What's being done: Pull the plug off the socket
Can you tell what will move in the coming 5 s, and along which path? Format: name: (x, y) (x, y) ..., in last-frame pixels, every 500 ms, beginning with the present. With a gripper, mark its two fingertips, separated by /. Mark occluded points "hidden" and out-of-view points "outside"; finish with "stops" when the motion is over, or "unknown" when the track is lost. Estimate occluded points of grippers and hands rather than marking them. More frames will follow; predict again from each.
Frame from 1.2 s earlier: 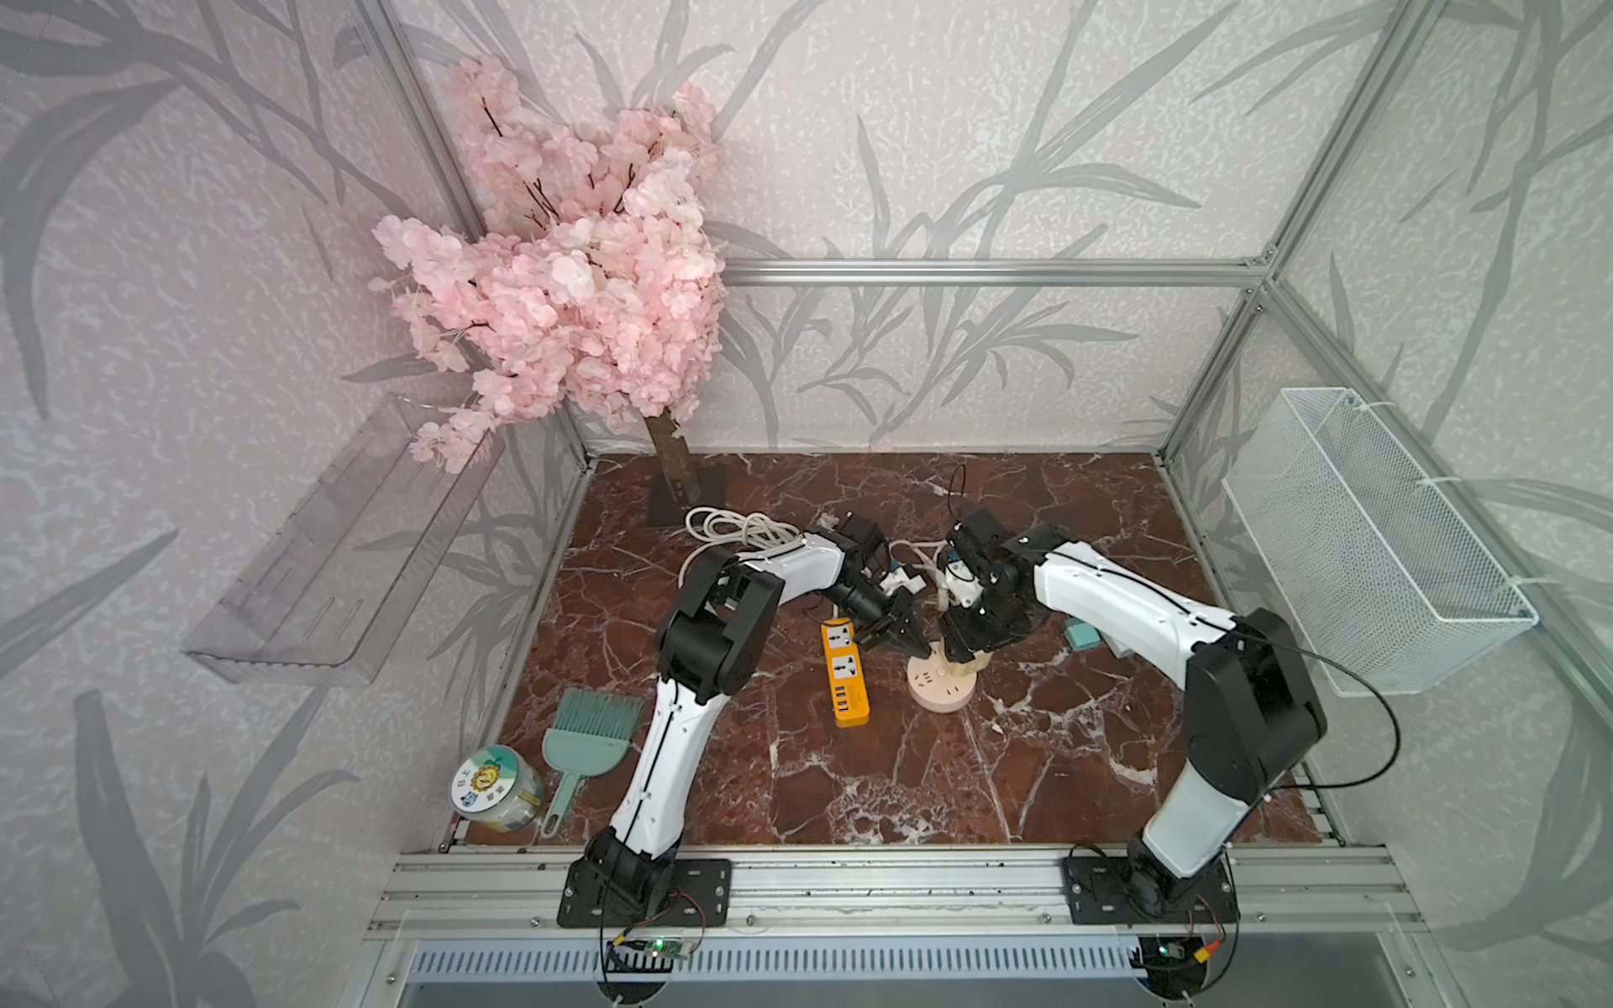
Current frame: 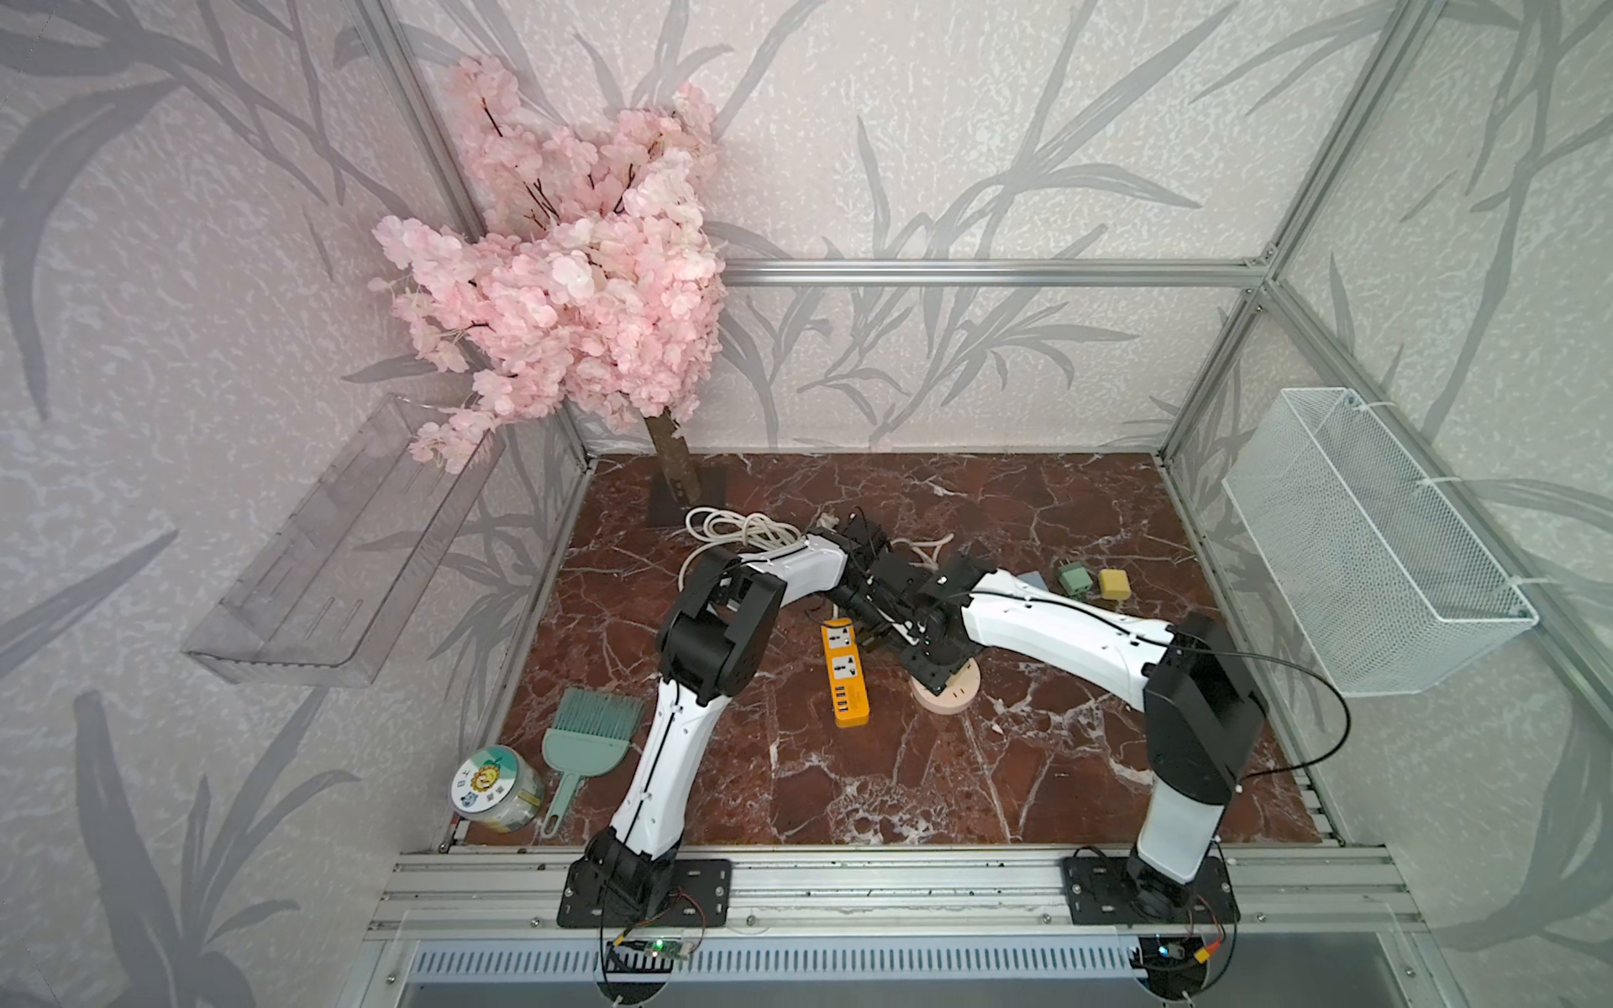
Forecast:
beige cube plug: hidden hidden (1013, 643) (1053, 645) stops
robot's left gripper: (932, 657)/(932, 657) (933, 652)/(933, 652) (924, 570)/(940, 577) (769, 572)/(819, 593) (733, 641)/(786, 669) (719, 630)/(774, 652) (722, 640)/(776, 660) (725, 641)/(777, 661) (714, 636)/(769, 654) (678, 597)/(739, 608) (654, 602)/(713, 601)
robot's right gripper: (931, 675)/(958, 645) (947, 655)/(980, 636) (999, 645)/(1037, 636) (1032, 646)/(1071, 637) (1034, 673)/(1071, 662) (1039, 669)/(1075, 657) (1027, 659)/(1071, 645) (1021, 630)/(1075, 616) (1008, 629)/(1068, 618) (1033, 613)/(1099, 601) (1036, 600)/(1103, 587)

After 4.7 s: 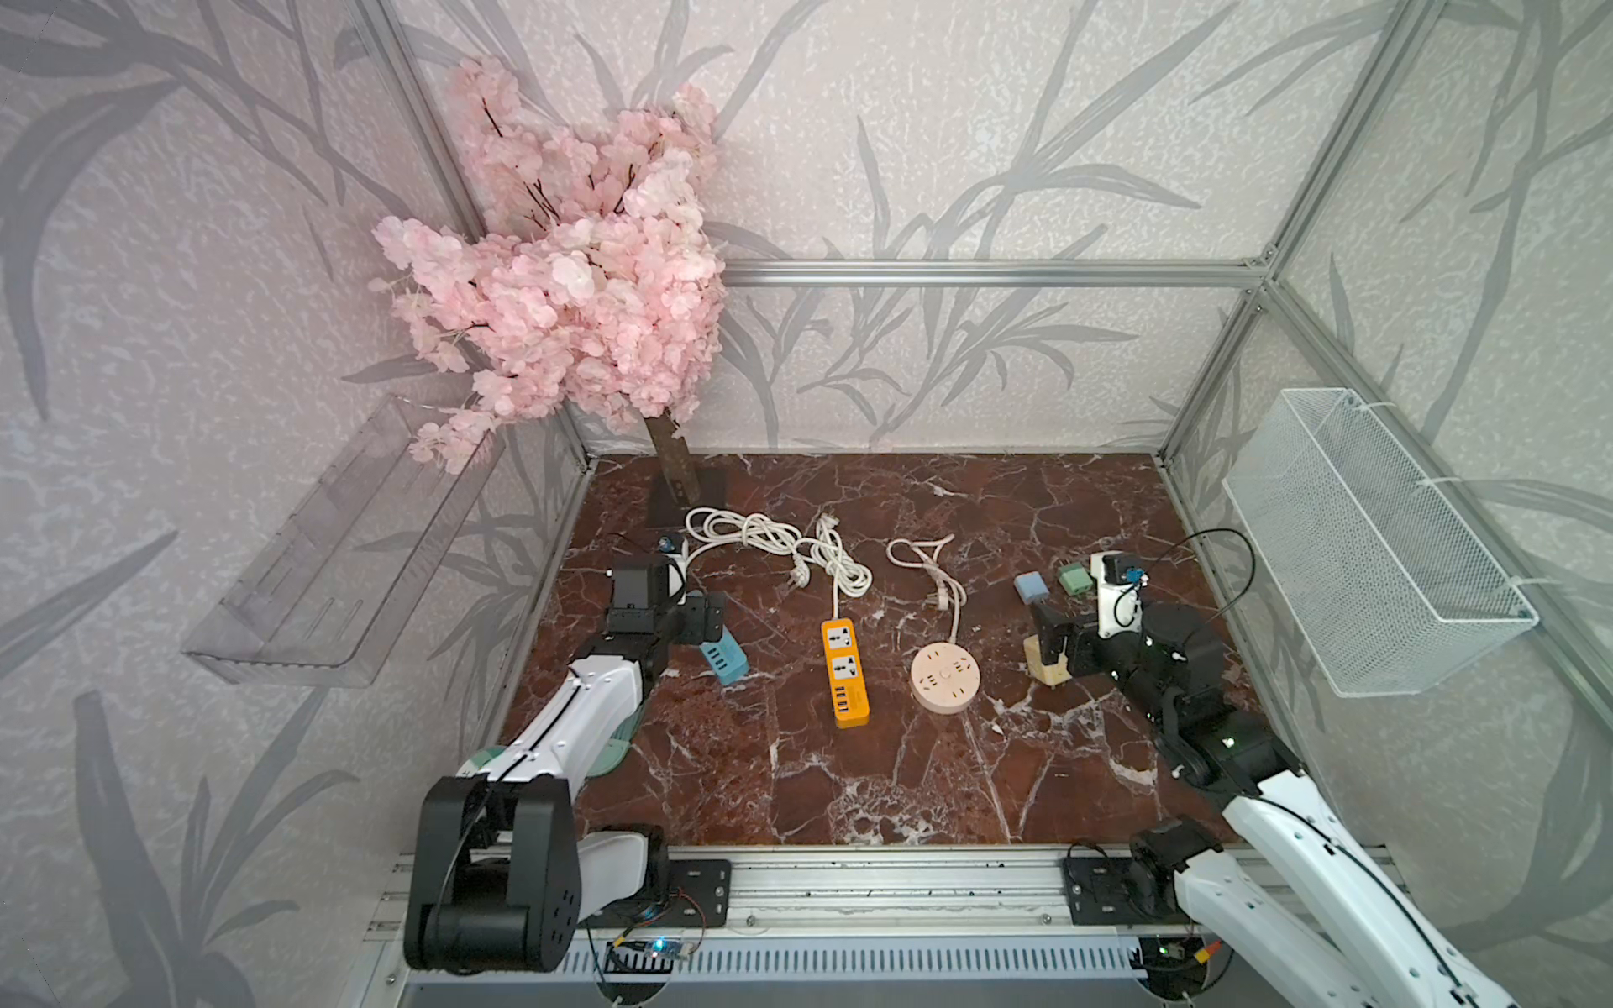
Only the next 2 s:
robot's right gripper: (1034, 605)/(1100, 593) (1037, 600)/(1105, 587) (1052, 571)/(1117, 566) (1041, 599)/(1100, 593) (1034, 586)/(1092, 578)

